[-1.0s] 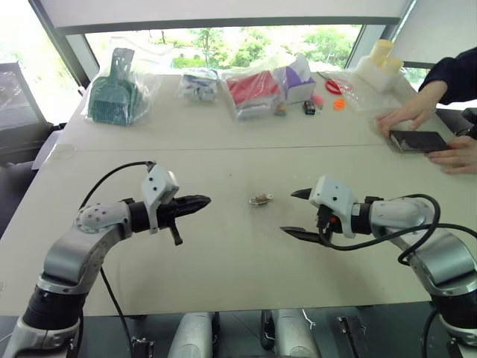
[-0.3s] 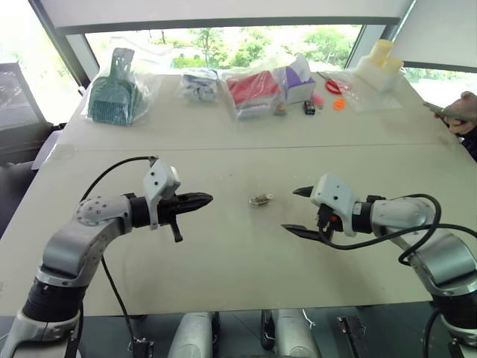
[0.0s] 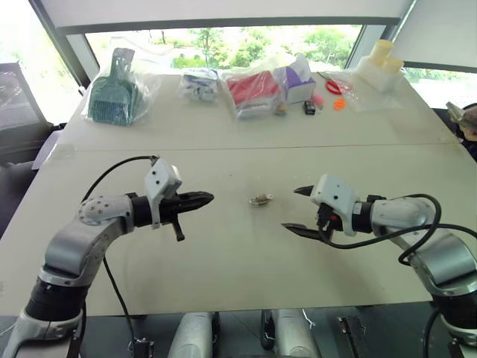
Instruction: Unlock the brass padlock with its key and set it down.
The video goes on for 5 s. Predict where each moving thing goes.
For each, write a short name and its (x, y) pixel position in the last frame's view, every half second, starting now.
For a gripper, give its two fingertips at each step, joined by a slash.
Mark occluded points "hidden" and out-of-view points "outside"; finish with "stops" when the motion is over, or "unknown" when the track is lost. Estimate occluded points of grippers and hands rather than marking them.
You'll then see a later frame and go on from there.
brass padlock: (259, 200) (259, 200) (259, 200) (257, 200) (252, 198) (246, 197) (246, 196) (245, 199) (239, 202) (240, 196) (241, 194)
small silver key: (269, 197) (269, 197) (269, 197) (268, 197) (263, 196) (258, 195) (258, 195) (258, 199) (252, 204) (253, 197) hidden
dark smartphone: (462, 117) (474, 121) (475, 123) (474, 125) (474, 125) (474, 125) (474, 125) (474, 128) (473, 131) stops
left gripper: (212, 195)/(214, 197) (236, 195)/(243, 210) (256, 191)/(265, 215) (260, 193)/(265, 206) (254, 192)/(259, 204) (248, 191)/(252, 202) (250, 191)/(253, 202) (250, 193)/(250, 206) (244, 197)/(245, 209) (242, 189)/(244, 202) (241, 187)/(242, 197)
right gripper: (294, 191)/(281, 224) (295, 192)/(282, 225) (298, 192)/(284, 225) (297, 189)/(283, 221) (278, 180)/(270, 213) (258, 171)/(256, 205) (254, 192)/(256, 196) (254, 197)/(254, 201) (247, 175)/(250, 207) (240, 183)/(245, 202) (240, 190)/(243, 198)

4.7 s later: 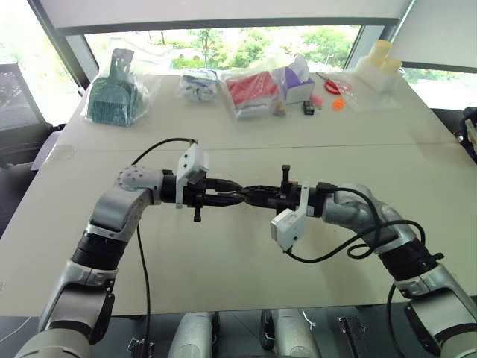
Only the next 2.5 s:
left gripper: (243, 187)/(244, 199) (240, 187)/(241, 195) (237, 187)/(238, 192) (237, 191)/(238, 194) (233, 194)/(234, 197) (220, 209)/(221, 212)

